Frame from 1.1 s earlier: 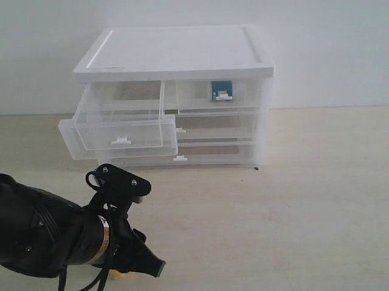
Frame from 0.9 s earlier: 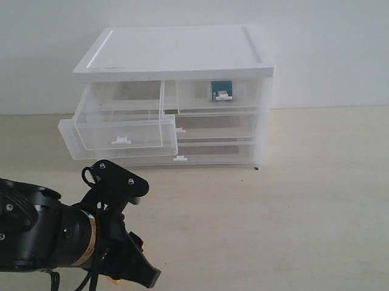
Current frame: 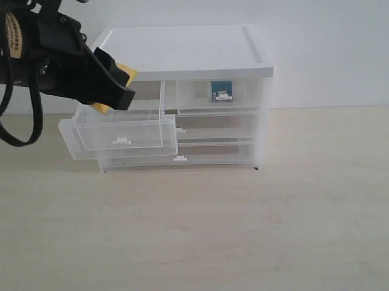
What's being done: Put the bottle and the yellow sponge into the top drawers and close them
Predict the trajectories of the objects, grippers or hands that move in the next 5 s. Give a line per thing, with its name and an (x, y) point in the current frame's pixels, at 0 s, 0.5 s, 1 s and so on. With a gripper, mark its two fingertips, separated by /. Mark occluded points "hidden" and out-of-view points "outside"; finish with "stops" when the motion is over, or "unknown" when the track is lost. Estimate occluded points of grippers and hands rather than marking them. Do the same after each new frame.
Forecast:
yellow sponge: (113, 88) (117, 98) (124, 104) (126, 105) (129, 114) (130, 121) (130, 121) (130, 118) (131, 110) (134, 95) (139, 90)
small clear plastic drawer: (123, 121) (123, 121) (123, 121) (123, 121) (122, 122) (122, 122) (122, 122) (122, 120) (123, 113) (129, 101) (134, 95)
robot's left gripper: (98, 67)/(122, 80) (121, 88)/(141, 98) (123, 79)/(141, 92) (127, 84)/(142, 100) (124, 82)/(149, 104) (108, 62)/(129, 78) (107, 128)/(109, 129) (126, 152)/(128, 153) (119, 125)/(121, 127) (127, 102)/(129, 103) (136, 92)/(137, 93)

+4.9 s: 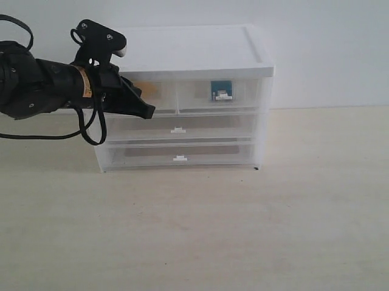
robot's left gripper: (135, 93)/(137, 94) (106, 96)/(108, 96) (45, 103)/(48, 104) outside outside outside outside outside outside stops

